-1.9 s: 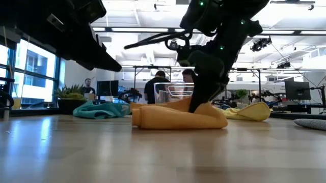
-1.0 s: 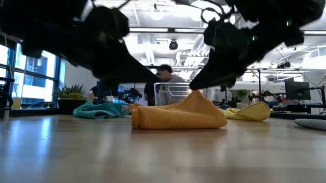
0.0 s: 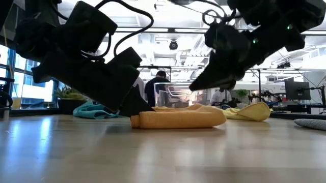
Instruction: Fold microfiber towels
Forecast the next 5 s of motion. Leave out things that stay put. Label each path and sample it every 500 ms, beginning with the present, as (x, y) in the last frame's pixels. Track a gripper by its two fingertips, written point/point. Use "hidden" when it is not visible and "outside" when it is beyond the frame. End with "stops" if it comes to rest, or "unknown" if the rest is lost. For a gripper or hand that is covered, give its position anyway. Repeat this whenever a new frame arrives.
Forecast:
robot's left gripper: (159, 119)/(159, 119) (159, 117)/(159, 117) (158, 118)/(158, 118) (144, 117)/(144, 117) (128, 105)/(126, 107) (148, 107)/(144, 119) (147, 117)/(145, 125) (146, 122)/(146, 122) (149, 120)/(149, 120) (141, 104)/(139, 108) (147, 100)/(145, 102)
robot's right gripper: (189, 89)/(189, 89) (184, 93)/(184, 93) (175, 118)/(175, 118) (177, 123)/(177, 123) (177, 123)/(177, 123) (177, 123)/(177, 123) (177, 123)/(177, 123) (177, 108)/(181, 105) (196, 89)/(194, 84) (174, 92)/(175, 93) (177, 121)/(177, 121)

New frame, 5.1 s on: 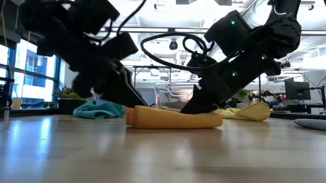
orange microfiber towel: (174, 118) (172, 117) (170, 116) (169, 116) (169, 115) (168, 115) (170, 89) (174, 61) (180, 70) (182, 81) (170, 67)
robot's left gripper: (147, 107)/(146, 108) (145, 120)/(145, 120) (144, 121)/(144, 121) (144, 122)/(144, 122) (144, 123)/(144, 123) (132, 96)/(132, 95) (106, 81)/(106, 79) (104, 80)/(105, 77) (105, 79)/(105, 77) (107, 81)/(108, 79) (115, 74)/(115, 72)
robot's right gripper: (178, 121)/(178, 121) (182, 122)/(182, 122) (174, 95)/(175, 91) (170, 125)/(170, 109) (174, 132)/(172, 121) (172, 124)/(172, 124) (170, 78)/(170, 78) (176, 45)/(176, 45) (180, 65)/(180, 65) (182, 73)/(182, 73) (171, 60)/(171, 60)

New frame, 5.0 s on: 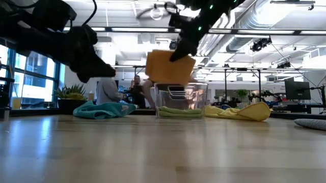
orange microfiber towel: (170, 67) (153, 75) (136, 82) (135, 104) (139, 118) (148, 119) (148, 119) (147, 120) (147, 121) (155, 117) (172, 81)
robot's left gripper: (115, 74)/(115, 72) (110, 78)/(110, 75) (109, 74)/(109, 72) (107, 74)/(106, 73) (102, 82)/(101, 79) (104, 84)/(101, 77) (104, 85)/(101, 78) stops
robot's right gripper: (171, 60)/(171, 60) (167, 57)/(167, 57) (143, 69)/(143, 69) (142, 98)/(141, 97) (171, 124)/(159, 106) (195, 65)/(189, 65) (179, 79)/(186, 91) (173, 115)/(184, 124) (168, 127)/(175, 134) (175, 121)/(175, 122) (182, 64)/(182, 64)

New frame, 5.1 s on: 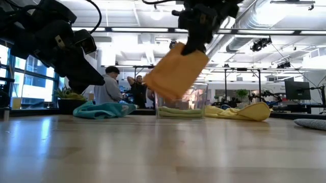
orange microfiber towel: (176, 72) (185, 81) (181, 90) (177, 100) (177, 102) (178, 104) stops
robot's left gripper: (103, 83)/(102, 80) (103, 81)/(103, 80) (104, 82)/(103, 80) (104, 82)/(103, 81) (104, 83)/(104, 82) (104, 83)/(104, 82) (105, 84)/(104, 83) (106, 83)/(106, 83) (108, 84)/(108, 83) (111, 86)/(111, 85) (111, 89)/(112, 89)
robot's right gripper: (182, 57)/(182, 57) (185, 72)/(185, 72) (179, 89)/(179, 89) (174, 94)/(173, 94) (174, 88)/(174, 88) (177, 91)/(177, 91) (174, 95)/(174, 95) (176, 104)/(176, 104) (176, 102)/(176, 102) (176, 76)/(176, 76) (192, 58)/(192, 58)

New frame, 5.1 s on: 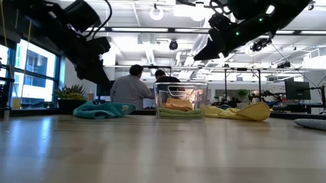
teal microfiber towel: (103, 110) (103, 110) (103, 110) (104, 107) (111, 94) (115, 85) (114, 82) (117, 78) (120, 75) (127, 78) (120, 82)
robot's left gripper: (110, 88)/(110, 87) (108, 93)/(111, 93) (117, 106)/(119, 108) (124, 102)/(124, 102) (125, 59)/(125, 59) (119, 41)/(119, 41) (118, 30)/(118, 30) (115, 13)/(115, 13) (126, 3)/(126, 3) (128, 1)/(128, 1) (113, 32)/(113, 32)
robot's right gripper: (193, 59)/(193, 59) (195, 61)/(195, 61) (195, 61)/(195, 61) (194, 60)/(194, 60) (190, 50)/(190, 50) (180, 54)/(181, 55) (181, 49)/(182, 56) (151, 46)/(158, 53) (139, 46)/(150, 51) (161, 57)/(166, 57) (184, 72)/(184, 72)

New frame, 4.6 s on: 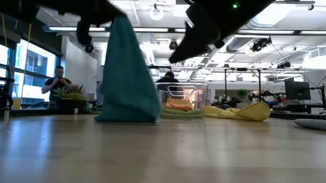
teal microfiber towel: (128, 79) (117, 83) (107, 87) (103, 93) (102, 101) (98, 98) (78, 118) (74, 123) (74, 123) (98, 83) (132, 74)
robot's left gripper: (126, 15)/(126, 15) (106, 29)/(106, 29) (82, 27)/(83, 25) (102, 55)/(102, 55) (111, 83)/(112, 82) (104, 66)/(101, 57) (9, 85)/outside (27, 91)/outside (47, 131)/(34, 136) (111, 39)/(111, 39) outside
robot's right gripper: (171, 61)/(174, 61) (185, 73)/(185, 73) (181, 72)/(181, 72) (181, 72)/(181, 72) (182, 73)/(182, 73) (183, 75)/(183, 75) (184, 76)/(184, 76) (183, 76)/(183, 76) (186, 75)/(186, 75) (202, 77)/(202, 77) (206, 77)/(206, 77)

